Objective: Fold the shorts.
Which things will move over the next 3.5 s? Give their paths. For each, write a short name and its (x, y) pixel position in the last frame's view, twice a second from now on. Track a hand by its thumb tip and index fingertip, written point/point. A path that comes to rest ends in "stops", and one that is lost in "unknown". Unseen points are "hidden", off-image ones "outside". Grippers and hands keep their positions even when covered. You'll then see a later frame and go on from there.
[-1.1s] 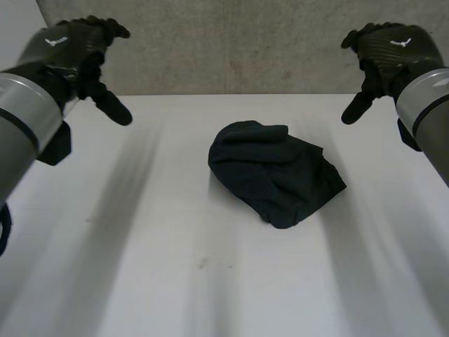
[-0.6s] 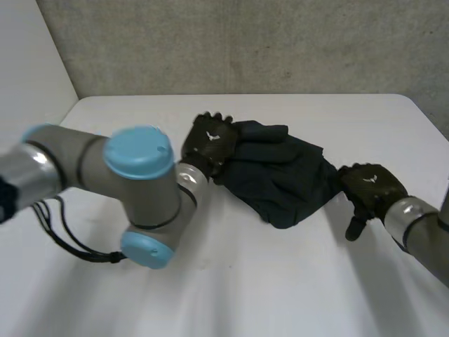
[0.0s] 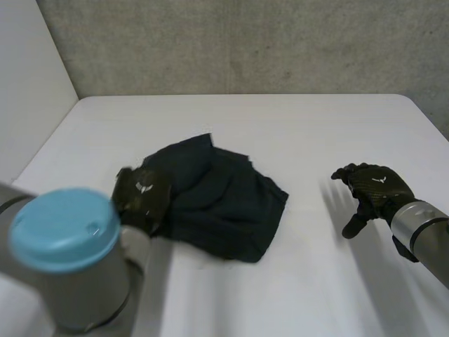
dark shorts: (210, 199) (213, 197) (216, 195) (212, 139) (200, 110) (196, 188) (203, 178) (208, 172)
left robot hand: (161, 221)/(167, 179) (174, 193)/(177, 156) (186, 166)/(187, 133) (170, 115)/(171, 87) (122, 109)/(123, 77) (104, 171)/(106, 134) (115, 157)/(117, 131) (121, 149)/(123, 130)
right robot hand: (347, 234)/(333, 178) (309, 207)/(297, 165) (272, 179)/(262, 152) (261, 113)/(251, 92) (275, 108)/(263, 86) (278, 192)/(266, 173) (303, 142)/(289, 124) (318, 112)/(303, 95)

